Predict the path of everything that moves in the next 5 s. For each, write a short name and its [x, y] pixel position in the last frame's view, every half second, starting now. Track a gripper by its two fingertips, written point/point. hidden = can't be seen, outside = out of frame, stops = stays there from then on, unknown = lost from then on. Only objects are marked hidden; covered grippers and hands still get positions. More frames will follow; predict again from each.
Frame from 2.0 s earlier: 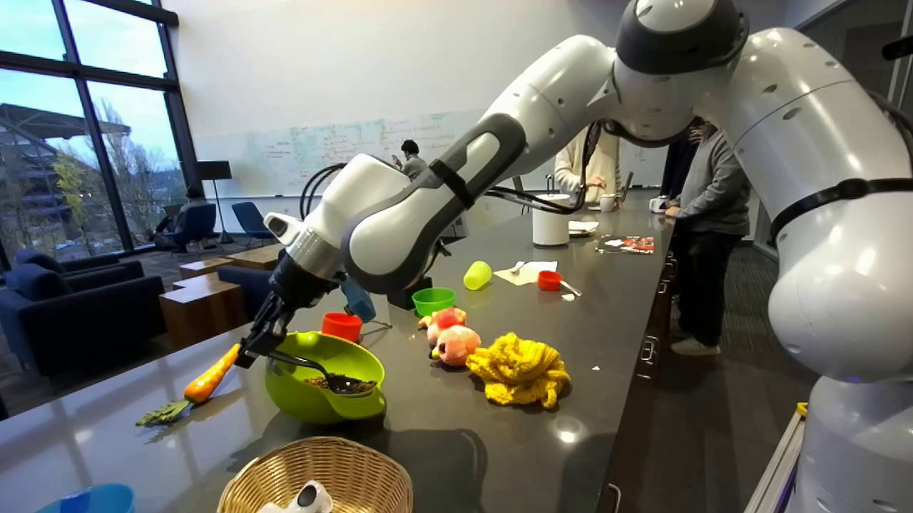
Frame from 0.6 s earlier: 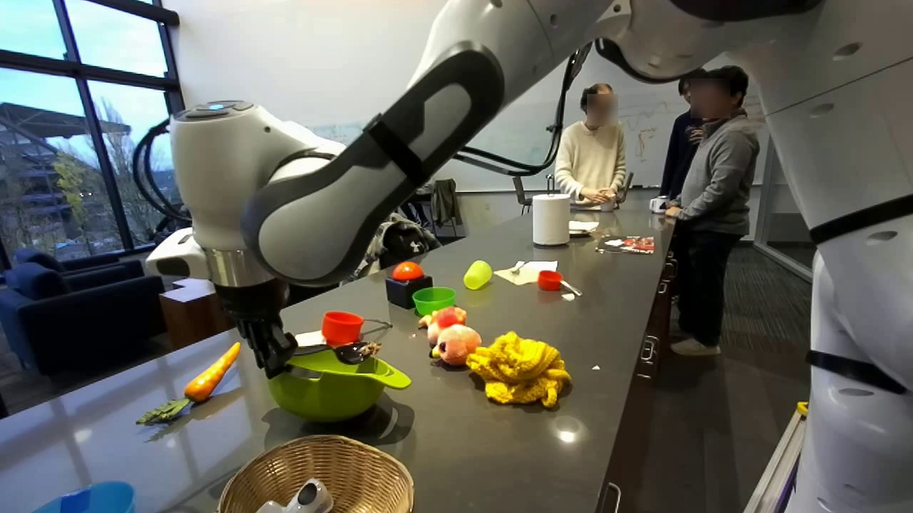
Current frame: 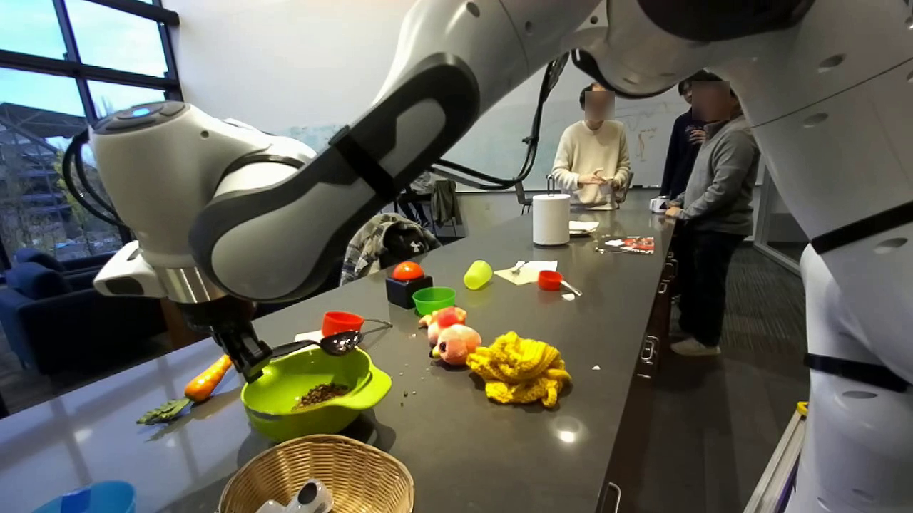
black serving spoon: [311, 346] [319, 342] [328, 326] [332, 320] [336, 315] [340, 308] [340, 282] [344, 281] [352, 278] [360, 269] [367, 261]
gripper: [246, 367]/[255, 376] [257, 367]/[265, 375] [270, 349]/[277, 356] [266, 311]/[274, 316] [270, 315]/[278, 320] [282, 312]/[289, 316] [291, 282]/[296, 286] [296, 275]/[300, 280] [306, 269]/[310, 273] [320, 257]/[323, 261] [327, 248]/[329, 252]

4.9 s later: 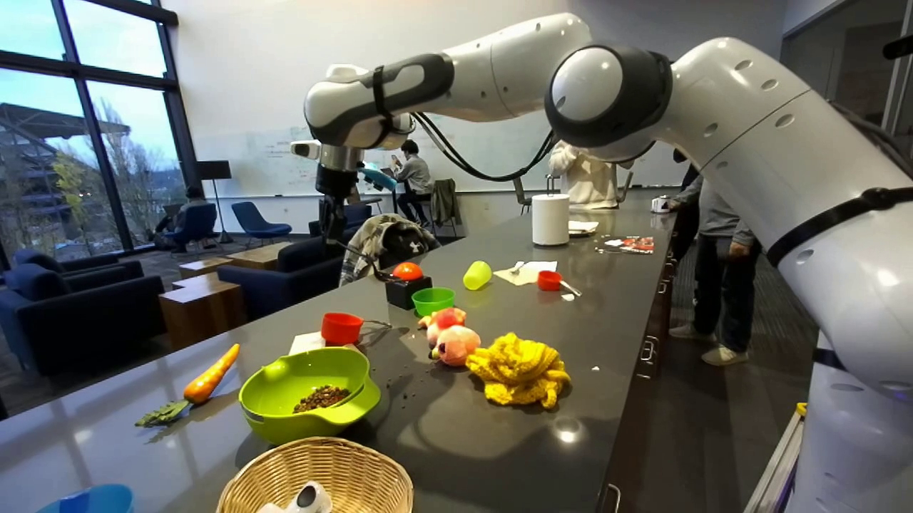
black serving spoon: [367, 261] [369, 263] [372, 265] [374, 267] [378, 269] [381, 269] [383, 268] [384, 267] [384, 266] [387, 265] [394, 265]
gripper: [327, 248]/[329, 252] [326, 251]/[329, 255] [334, 261]/[336, 265] [342, 257]/[344, 261] [351, 255]/[352, 259] [353, 253]/[354, 257] [357, 249]/[357, 253] [358, 248]/[357, 251] [351, 238]/[350, 240] [359, 237]/[358, 239] [372, 235]/[372, 238]

